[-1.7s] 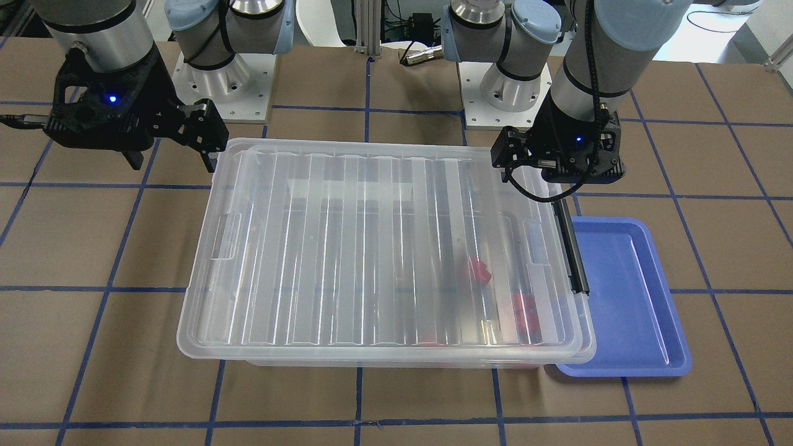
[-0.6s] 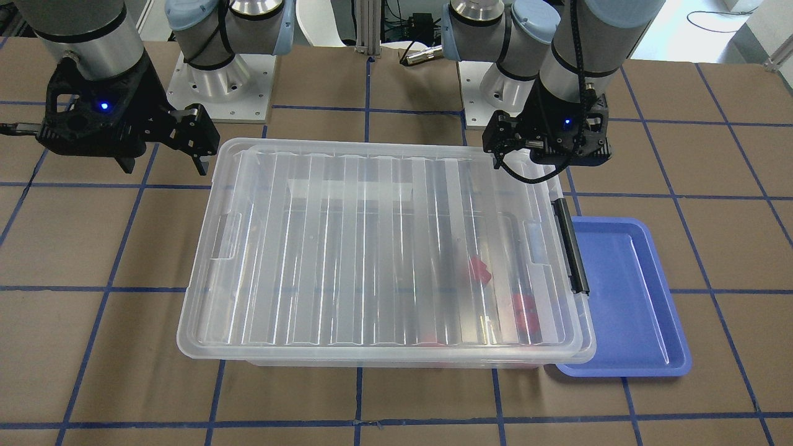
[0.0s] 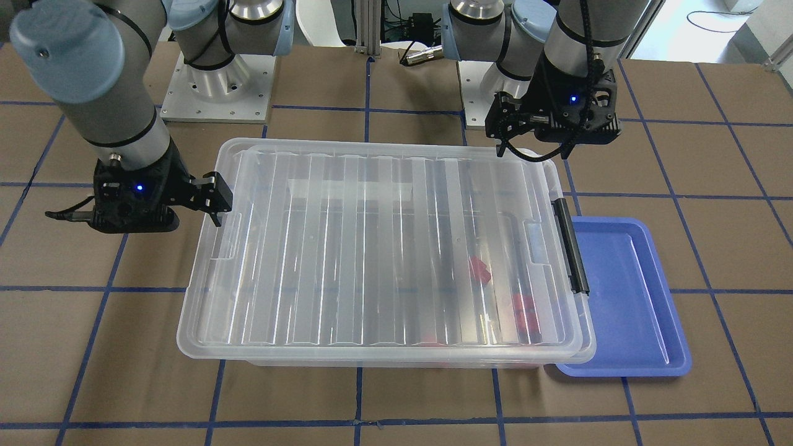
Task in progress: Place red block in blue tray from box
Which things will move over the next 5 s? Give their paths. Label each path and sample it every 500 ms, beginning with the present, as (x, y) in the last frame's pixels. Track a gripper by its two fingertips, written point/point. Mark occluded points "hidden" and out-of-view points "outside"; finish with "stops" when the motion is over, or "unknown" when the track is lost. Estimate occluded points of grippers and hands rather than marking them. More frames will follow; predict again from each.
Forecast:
clear plastic box lid: (383, 249) (383, 249) (354, 248) (320, 247) (295, 246) (279, 245) (264, 244) (249, 243) stops
robot's left gripper: (558, 159)/(500, 157) (561, 139)/(503, 137) (555, 141)/(499, 138) (552, 146)/(496, 140) (553, 148)/(497, 138) (570, 143)/(514, 135) (581, 145)/(526, 139) (579, 154)/(524, 149) (562, 180)/(508, 181) (551, 207)/(501, 215) (532, 230)/(491, 248)
robot's right gripper: (216, 219)/(156, 221) (220, 249)/(164, 251) (192, 252)/(135, 255) (150, 251)/(91, 256) (119, 247)/(58, 254) (102, 245)/(40, 253) (83, 241)/(20, 248) (69, 235)/(7, 241) (61, 231)/outside (33, 180)/outside (30, 135)/outside

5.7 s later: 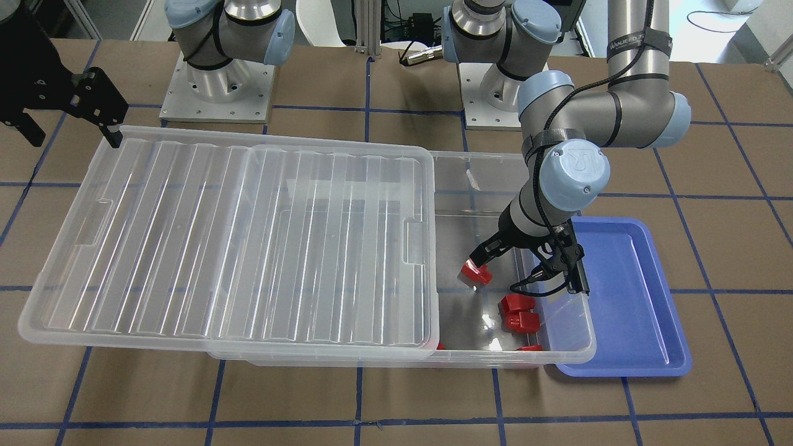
red block: (477, 270) (477, 270) (477, 270) (477, 270) (480, 272) (489, 279) (499, 286) (528, 287) (582, 282) (636, 276) (648, 281)
robot's left gripper: (516, 238)/(481, 260) (512, 247)/(479, 271) (501, 257)/(469, 282) (491, 257)/(461, 283) (488, 258)/(460, 281) (482, 268)/(470, 277) (497, 280)/(483, 288) (533, 265)/(515, 272) (639, 251)/(619, 255) (679, 250)/(661, 253) (648, 272)/(631, 275)
robot's right gripper: (114, 143)/(42, 142) (124, 145)/(54, 142) (145, 149)/(76, 147) (176, 164)/(106, 164) (177, 165)/(107, 164) (177, 165)/(107, 164) (176, 165)/(106, 165) (176, 164)/(105, 164) (175, 164)/(104, 164) (109, 162)/(33, 162) outside

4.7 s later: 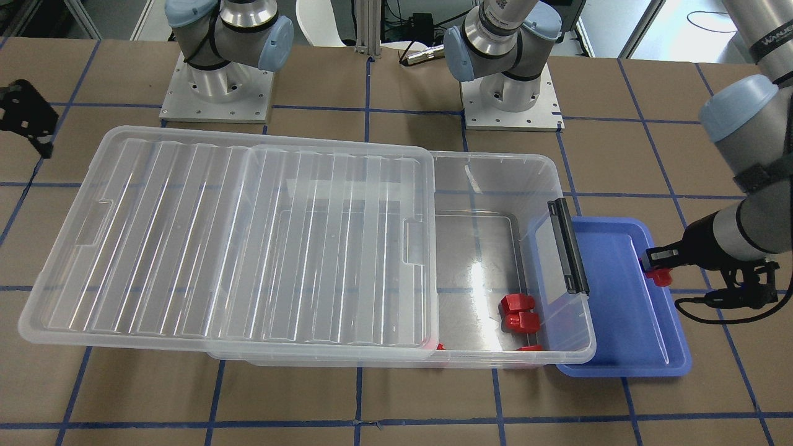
clear plastic box lid: (248, 243) (248, 243) (248, 243) (248, 243) (263, 244) (290, 246) (319, 248) (356, 249) (374, 249) (377, 249) (381, 249)
red block: (659, 274) (640, 287) (623, 297) (616, 299) (611, 299) stops
robot's left gripper: (666, 260)/(648, 262) (638, 278)/(622, 279) (626, 291)/(611, 292) (618, 293)/(602, 293) (617, 293)/(600, 293) (634, 294)/(600, 295) (666, 285)/(619, 287) (683, 253)/(629, 253) (635, 210)/(580, 209) (588, 184)/(529, 177) (577, 175)/(520, 169)
robot's right gripper: (51, 154)/outside outside (19, 194)/outside (46, 203)/outside (67, 211)/(11, 211) (99, 219)/(43, 219) (138, 231)/(82, 230) (178, 236)/(121, 237) (196, 238)/(138, 240) (168, 233)/(106, 233) (143, 181)/(72, 181)

